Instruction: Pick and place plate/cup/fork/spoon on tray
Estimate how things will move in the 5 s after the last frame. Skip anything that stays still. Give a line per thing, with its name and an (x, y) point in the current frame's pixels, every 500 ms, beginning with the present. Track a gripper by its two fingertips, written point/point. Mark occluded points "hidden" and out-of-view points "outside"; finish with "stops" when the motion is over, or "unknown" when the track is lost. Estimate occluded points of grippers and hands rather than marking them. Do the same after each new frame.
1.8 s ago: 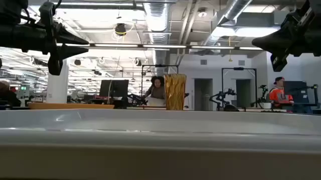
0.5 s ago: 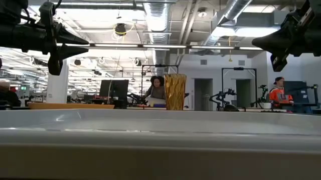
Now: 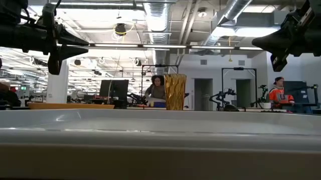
amber faceted cup: (175, 93) (175, 93) (175, 93) (175, 93) (175, 93) (175, 93) (175, 93) (175, 93) (175, 93) (175, 91) (175, 85)
robot's left gripper: (88, 51)/(89, 46) (89, 46)/(89, 40) (88, 11)/outside (97, 37)/(108, 32) (103, 57)/(114, 52) (116, 55)/(126, 47) (125, 56)/(135, 46) (125, 61)/(135, 52) (125, 61)/(135, 52) (125, 61)/(135, 53) (130, 58)/(139, 49)
robot's right gripper: (252, 44)/(252, 46) (252, 32)/(251, 34) (259, 6)/(258, 10) outside/(254, 2) (223, 17)/(228, 29) (198, 36)/(208, 42) (202, 45)/(213, 50) (191, 57)/(202, 64) (187, 66)/(197, 73) (180, 76)/(190, 81) (184, 83)/(185, 83)

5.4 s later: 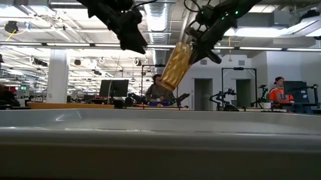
amber faceted cup: (177, 66) (173, 59) (171, 56) (171, 55) (172, 54) (170, 54) (169, 58) (171, 67) (170, 77) (173, 80) (174, 82)
robot's left gripper: (146, 54)/(147, 47) (166, 53)/(170, 45) (171, 46)/(173, 35) (172, 46)/(175, 34) (173, 46)/(176, 31) (168, 41)/(169, 25) (154, 50)/(163, 36) (154, 50)/(166, 36) (155, 60)/(167, 47) (157, 71)/(170, 59) (162, 69)/(170, 62)
robot's right gripper: (187, 63)/(188, 63) (183, 57)/(183, 58) (180, 54)/(180, 55) (178, 53)/(179, 54) (178, 52)/(178, 53) (178, 52)/(178, 52) (180, 56)/(180, 56) (183, 59)/(184, 59) (179, 69)/(180, 69) stops

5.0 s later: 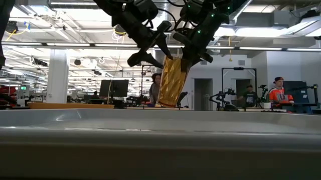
amber faceted cup: (174, 82) (178, 84) (179, 82) (181, 78) (188, 71) (188, 68) (186, 69) (179, 69) (146, 68) (127, 56) (146, 55)
robot's left gripper: (162, 69)/(170, 62) (166, 66)/(167, 65) (164, 68)/(165, 67) (165, 67)/(165, 67) (169, 63)/(169, 63) (169, 61)/(169, 61) (168, 62)/(168, 62) (162, 66)/(162, 66) (132, 52)/(132, 52) (111, 46)/(111, 46) (105, 50)/(105, 50)
robot's right gripper: (180, 70)/(181, 71) (179, 69)/(180, 70) (175, 66)/(180, 69) (171, 63)/(178, 68) (168, 58)/(175, 65) (168, 56)/(175, 62) (167, 50)/(172, 54) (177, 42)/(181, 45) (207, 37)/(211, 41) (217, 42)/(221, 45) (219, 43)/(223, 46)

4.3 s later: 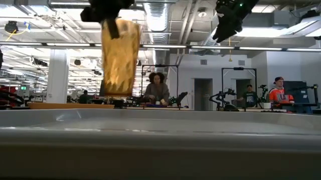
amber faceted cup: (120, 57) (139, 56) (157, 54) (185, 59) (219, 69) (220, 77) (220, 79) (224, 81) stops
robot's left gripper: (115, 40)/(115, 40) (108, 50)/(108, 50) (125, 42)/(125, 42) (187, 44)/(187, 44) (210, 52)/(210, 52) (206, 56)/(206, 56) (206, 61)/(206, 61) (211, 59)/(214, 57) (214, 52)/(222, 43) (180, 24)/(187, 14) (118, 37)/(125, 35)
robot's right gripper: (213, 39)/(217, 43) (218, 43)/(222, 46) (220, 44)/(224, 47) (228, 43)/(232, 46) (235, 44)/(240, 46) (235, 44)/(240, 46) stops

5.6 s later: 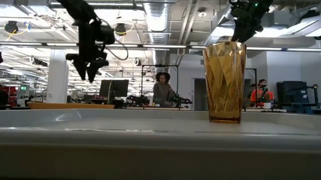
orange plate: (71, 107) (71, 107) (71, 107) (71, 107) (71, 107) (72, 107) (75, 107) (92, 107) (108, 107) (111, 106) (117, 103)
robot's left gripper: (84, 80)/(91, 83) (78, 99)/(83, 100) (80, 105)/(84, 106) (80, 105)/(84, 107) (82, 105)/(88, 106) (94, 95)/(102, 96) (81, 104)/(90, 106) (80, 106)/(85, 107) (84, 107)/(85, 107) (87, 106)/(87, 106) (97, 97)/(97, 97)

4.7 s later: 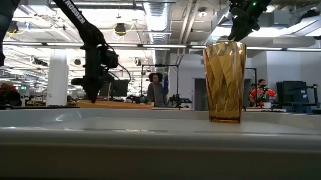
amber faceted cup: (225, 81) (225, 81) (225, 81) (225, 81) (225, 81) (225, 81) (225, 81) (226, 81) (227, 81) (231, 81) (235, 81)
orange plate: (114, 105) (119, 102) (128, 87) (131, 62) (123, 24) (146, 24) (170, 24) (201, 34) (228, 42) (241, 60) (246, 80)
robot's left gripper: (93, 103)/(93, 103) (98, 94)/(98, 94) (105, 82)/(105, 82) (107, 64)/(107, 64) (100, 36)/(100, 36) (100, 37)/(100, 37) (110, 57)/(110, 57) (126, 64)/(126, 64) (135, 76)/(135, 76) (142, 90)/(142, 90) (145, 100)/(145, 100)

